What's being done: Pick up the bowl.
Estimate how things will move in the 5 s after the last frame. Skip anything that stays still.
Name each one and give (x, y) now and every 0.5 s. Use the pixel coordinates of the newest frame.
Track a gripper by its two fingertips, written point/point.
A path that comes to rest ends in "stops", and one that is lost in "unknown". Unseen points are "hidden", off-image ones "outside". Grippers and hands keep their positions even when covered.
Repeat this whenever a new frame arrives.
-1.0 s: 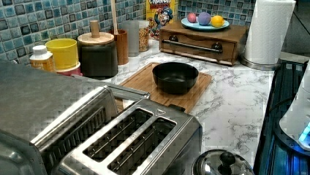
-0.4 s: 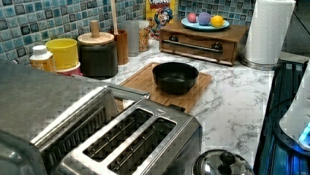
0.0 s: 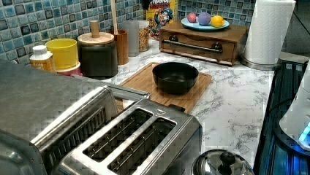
black bowl: (175, 77) (175, 77) (175, 77) (175, 77) (175, 77) (175, 77) (175, 77) (175, 77) (174, 77) (170, 77) (158, 59)
robot gripper: (145, 10)/(157, 7) (163, 27)/(175, 26) (181, 31)/(192, 29) (181, 41)/(192, 39) (184, 51)/(195, 49) (187, 61)/(197, 59) (187, 69)/(197, 67) (185, 73)/(193, 72) (188, 73)/(192, 72) (186, 72)/(189, 71) (175, 51)/(177, 50)

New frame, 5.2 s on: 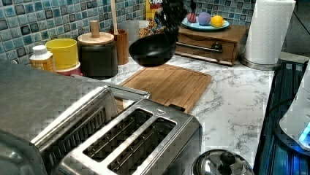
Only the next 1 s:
black bowl: (152, 50) (137, 30) (133, 24)
robot gripper: (170, 41)/(172, 40) (155, 20)/(158, 19) (151, 14)/(154, 13)

